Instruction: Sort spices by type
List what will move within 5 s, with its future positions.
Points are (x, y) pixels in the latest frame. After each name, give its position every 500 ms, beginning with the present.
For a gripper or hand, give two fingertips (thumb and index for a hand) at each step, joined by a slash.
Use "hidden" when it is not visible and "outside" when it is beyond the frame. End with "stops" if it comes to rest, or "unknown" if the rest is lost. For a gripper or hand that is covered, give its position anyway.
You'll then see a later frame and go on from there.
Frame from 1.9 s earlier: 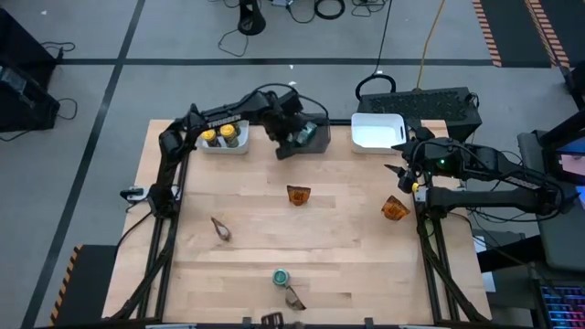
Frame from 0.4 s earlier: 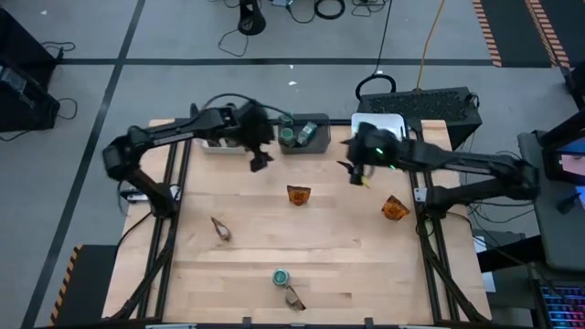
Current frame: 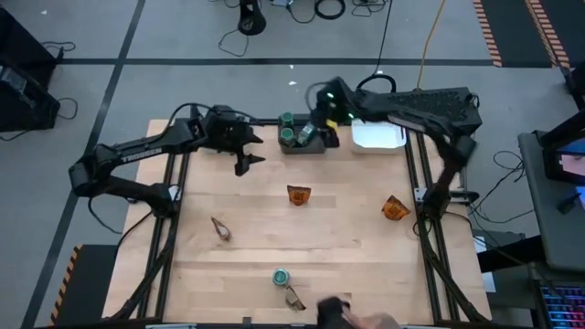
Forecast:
hand on the right: (346, 324)/(343, 309) (327, 302)/(324, 282) (321, 302)/(315, 283) (324, 302)/(320, 283) (326, 301)/(324, 283) (329, 301)/(329, 282) (333, 311)/(335, 295) stops
robot's left gripper: (263, 142)/(265, 159) (261, 144)/(262, 161) (262, 135)/(263, 153) (261, 130)/(262, 149) (261, 130)/(262, 148) (262, 129)/(263, 148) (279, 125)/(278, 144) (293, 130)/(292, 149) (295, 130)/(293, 148) (295, 130)/(294, 146) (294, 129)/(294, 142)
robot's right gripper: (311, 134)/(310, 119) (311, 135)/(306, 122) (308, 138)/(301, 126) (312, 141)/(305, 130) (312, 132)/(308, 125) (315, 124)/(311, 116) (312, 131)/(308, 123) (308, 138)/(303, 130) (306, 137)/(301, 129) (305, 137)/(300, 129) (303, 137)/(297, 126)

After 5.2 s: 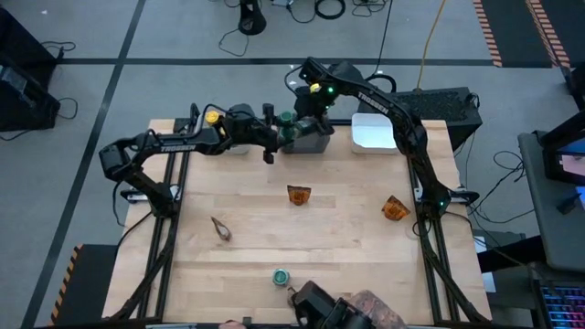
hand on the left: (245, 327)/(232, 321) (255, 323)/(242, 320) (274, 308)/(258, 306) (286, 305)/(267, 295) (299, 316)/(273, 292) (301, 316)/(273, 292) outside outside outside outside outside
hand on the right: (331, 313)/(335, 296) (360, 312)/(366, 286) (371, 317)/(378, 286) (374, 315)/(380, 285) (374, 316)/(379, 285) (372, 319)/(376, 288) (366, 324)/(369, 295) outside outside outside outside
robot's left gripper: (294, 127)/(294, 140) (294, 113)/(295, 127) (307, 110)/(307, 122) (302, 113)/(304, 123) (298, 116)/(301, 128) (298, 115)/(300, 128) (294, 118)/(293, 133) (280, 184)/(274, 201) (286, 228)/(280, 248) (288, 260)/(286, 282) (289, 266)/(288, 287)
robot's right gripper: (306, 134)/(298, 120) (319, 114)/(316, 101) (324, 107)/(322, 94) (326, 104)/(324, 92) (326, 104)/(323, 92) (326, 105)/(324, 93) (326, 110)/(323, 99) (321, 124)/(314, 112) (319, 136)/(312, 127) (337, 155)/(328, 145) (350, 171)/(347, 153)

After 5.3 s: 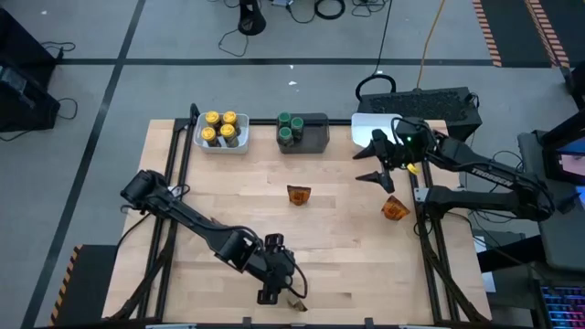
green-capped spice jar: hidden hidden hidden hidden hidden (306, 129) (313, 116) (314, 118) (311, 124) stops
orange spice packet: (298, 195) (298, 195) (298, 195) (299, 194) (303, 190) (306, 186) stops
hand on the left: outside outside outside outside outside outside (302, 320)/(279, 304) (311, 315)/(288, 294) (314, 315)/(291, 292) (314, 315)/(291, 292) (303, 321)/(288, 304)
robot's left gripper: (289, 264)/(288, 285) (286, 264)/(284, 284) (284, 262)/(283, 282) (286, 262)/(284, 277) (295, 203)/(296, 216) (303, 128)/(306, 140) (315, 106)/(317, 117) (314, 108)/(317, 117) (310, 112)/(313, 122) (310, 115)/(313, 127) (312, 108)/(316, 122)

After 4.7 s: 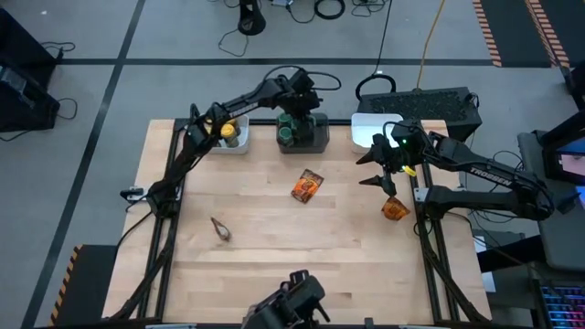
orange spice packet: (307, 186) (307, 186) (307, 186) (307, 186) (307, 186) (307, 186) (309, 186) (317, 174) (325, 163) (336, 146) (352, 127)
hand on the left: (314, 315)/(291, 292) (295, 326)/(286, 315) outside outside outside outside outside outside outside outside outside
robot's left gripper: (309, 114)/(313, 127) (314, 104)/(317, 121) (309, 160)/(307, 176) (301, 179)/(300, 193) (299, 172)/(304, 184) (297, 173)/(305, 184) (296, 180)/(304, 189) (301, 188)/(302, 189) (310, 175)/(310, 175) (337, 143)/(337, 143) (349, 128)/(349, 128)
robot's right gripper: (359, 182)/(356, 164) (359, 182)/(356, 165) (358, 184)/(355, 167) (358, 184)/(355, 167) (358, 184)/(355, 167) (358, 184)/(355, 167) (358, 184)/(355, 167) (358, 184)/(355, 167) (358, 184)/(355, 167) (357, 182)/(355, 164) (362, 170)/(364, 152)

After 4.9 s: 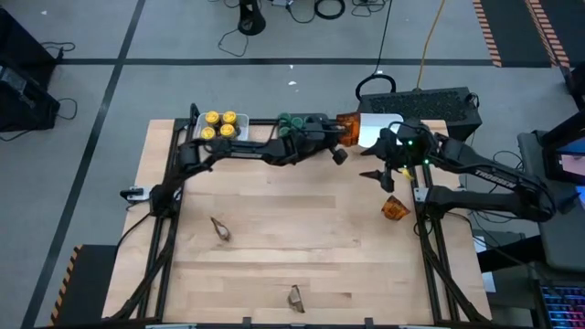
orange spice packet: (347, 129) (365, 124) (369, 121) (365, 121) (364, 122) (366, 124) (371, 129) (377, 135) stops
robot's left gripper: (345, 131)/(345, 131) (362, 124)/(362, 124) (363, 118)/(363, 118) (361, 122)/(361, 122) (361, 122)/(361, 122) (358, 119)/(358, 119) (355, 117)/(361, 121) (358, 120)/(364, 125) (362, 114)/(367, 121) (325, 102)/(327, 109) (297, 127)/(298, 131)
robot's right gripper: (359, 174)/(360, 156) (366, 166)/(369, 147) (367, 167)/(369, 148) (366, 166)/(369, 148) (367, 167)/(369, 148) (367, 167)/(370, 149) (367, 167)/(370, 149) (367, 167)/(370, 149) (365, 164)/(368, 145) (364, 140)/(373, 124) (366, 130)/(375, 116)

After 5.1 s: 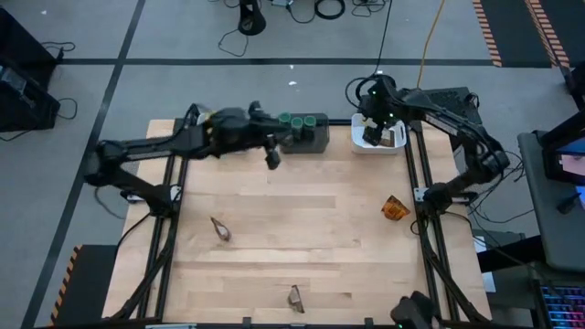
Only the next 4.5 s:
orange spice packet: (380, 136) (380, 137) (380, 137) (380, 133) (379, 129) (373, 128) (362, 138) (357, 161) (351, 169) (347, 165)
robot's left gripper: (293, 128)/(294, 131) (290, 141)/(291, 144) (290, 140)/(291, 143) (290, 140)/(291, 143) (290, 137)/(291, 141) (291, 136)/(292, 140) (304, 146)/(304, 149) (318, 153)/(318, 160) (333, 155)/(330, 173) (343, 154)/(339, 173)
robot's right gripper: (367, 132)/(376, 119) (368, 140)/(376, 127) (364, 142)/(373, 129) (366, 139)/(371, 133) (374, 131)/(375, 129) (371, 118)/(372, 116) (366, 136)/(365, 133) (369, 165)/(366, 162) (363, 170)/(360, 167) (359, 167)/(357, 164)

